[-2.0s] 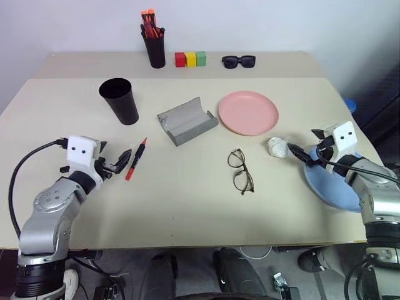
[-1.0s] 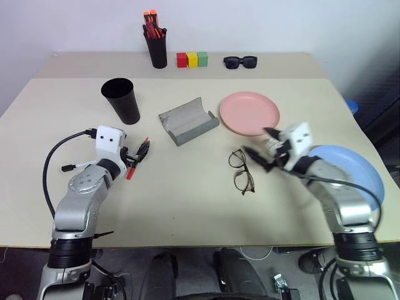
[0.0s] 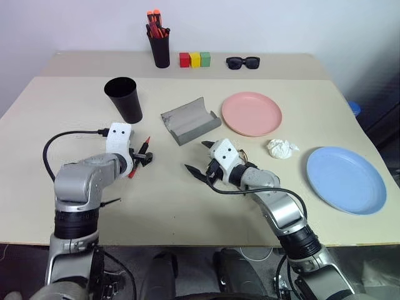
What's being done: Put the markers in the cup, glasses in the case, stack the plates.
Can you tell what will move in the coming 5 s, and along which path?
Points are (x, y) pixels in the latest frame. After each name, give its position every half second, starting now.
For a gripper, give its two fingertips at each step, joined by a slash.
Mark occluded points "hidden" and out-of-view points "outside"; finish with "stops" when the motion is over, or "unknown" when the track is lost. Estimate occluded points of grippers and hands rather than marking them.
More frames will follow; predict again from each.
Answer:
red and black marker: (138, 159) (129, 138) (104, 61) (89, 42) (105, 59) (124, 98) stops
white marker with black cap: (82, 164) hidden (82, 164) (82, 164) (82, 164) (82, 164) (82, 164) (82, 164) (87, 165) (89, 142) (65, 44)
left gripper: (132, 133)/(152, 154) (124, 133)/(131, 135) (101, 65)/(107, 63) (89, 44)/(95, 44) (103, 58)/(109, 58) (96, 69)/(127, 65) (47, 62)/(86, 56) (79, 138)/(105, 158) (89, 154)/(106, 164) (91, 128)/(97, 130) (56, 24)/(66, 22)
right gripper: (184, 164)/(201, 142) (183, 159)/(201, 136) (178, 131)/(200, 112) (177, 113)/(204, 104) (163, 124)/(187, 108) (155, 131)/(179, 111) (168, 141)/(188, 119) (173, 152)/(191, 129) (178, 155)/(196, 132) (178, 147)/(197, 126) (169, 116)/(195, 97)

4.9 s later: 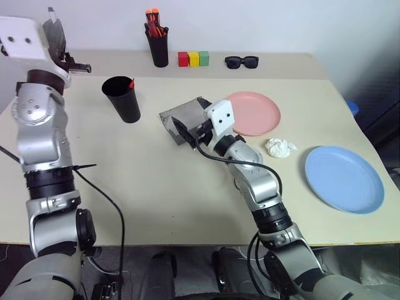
white marker with black cap: (57, 41) (96, 57) hidden hidden (120, 97) stops
gray glasses case: (189, 122) (189, 122) (189, 122) (189, 122) (189, 122) (189, 121) (183, 122) (184, 139) (184, 156) (184, 163) (182, 163)
left gripper: (47, 21)/(58, 19) (90, 37)/(97, 36) (84, 52)/(111, 49) (108, 42)/(140, 42) (170, 104)/(188, 112) (194, 128)/(203, 135) (190, 130)/(193, 134) (187, 138)/(190, 145) (185, 146)/(187, 156) (183, 166)/(186, 177) (181, 180)/(184, 191)
right gripper: (171, 116)/(197, 97) (162, 116)/(189, 97) (163, 119)/(189, 101) (170, 128)/(195, 111) (218, 142)/(239, 122) (233, 152)/(254, 130) (235, 155)/(255, 134) (236, 160)/(255, 140) (238, 164)/(255, 146) (239, 172)/(254, 156) (240, 169)/(250, 160)

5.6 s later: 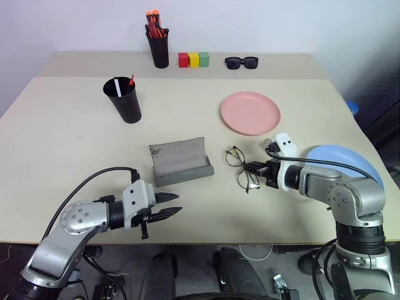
gray glasses case: (179, 163) (179, 163) (179, 163) (179, 163) (179, 163) (181, 164) (182, 167) (183, 171) stops
thin-framed eyeglasses: (242, 169) (208, 140) (173, 158) (177, 167) (179, 166) (179, 166) hidden hidden hidden hidden hidden
pink plate: (250, 113) (250, 113) (250, 113) (250, 113) (250, 113) (250, 113) (250, 113) (250, 113) (250, 113) (277, 95) (351, 158)
left gripper: (179, 196)/(182, 208) (147, 172)/(154, 180) (135, 170)/(143, 177) (133, 167)/(141, 175) (146, 121)/(155, 124) (170, 137)/(173, 139) (169, 142)/(172, 144) (168, 148)/(171, 150) (165, 153)/(168, 156) (172, 143)/(174, 146) (214, 149)/(216, 152)
right gripper: (242, 166)/(244, 164) (209, 138)/(212, 135) (174, 157)/(175, 147) (177, 171)/(175, 146) (186, 166)/(191, 143) (210, 174)/(217, 152) (223, 157)/(229, 140) (236, 140)/(240, 127) (243, 132)/(246, 126) (266, 118)/(269, 112) (335, 175)/(338, 169)

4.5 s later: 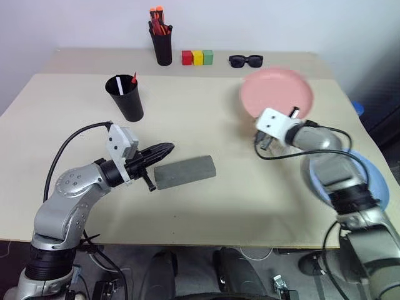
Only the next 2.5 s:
pink plate: (277, 95) (351, 158) (346, 174) (345, 178) stops
crumpled white paper: (280, 148) (280, 148) (280, 148) (282, 148) (291, 141) (340, 158)
left gripper: (172, 143)/(174, 146) (214, 149)/(216, 152) (207, 151)/(209, 154) (191, 154)/(194, 157) (192, 152)/(195, 154) (201, 152)/(203, 155)
right gripper: (266, 118)/(269, 112) (335, 175)/(338, 169) (300, 164)/(312, 148) (274, 155)/(291, 141) (284, 146)/(296, 137) (331, 164)/(344, 154)

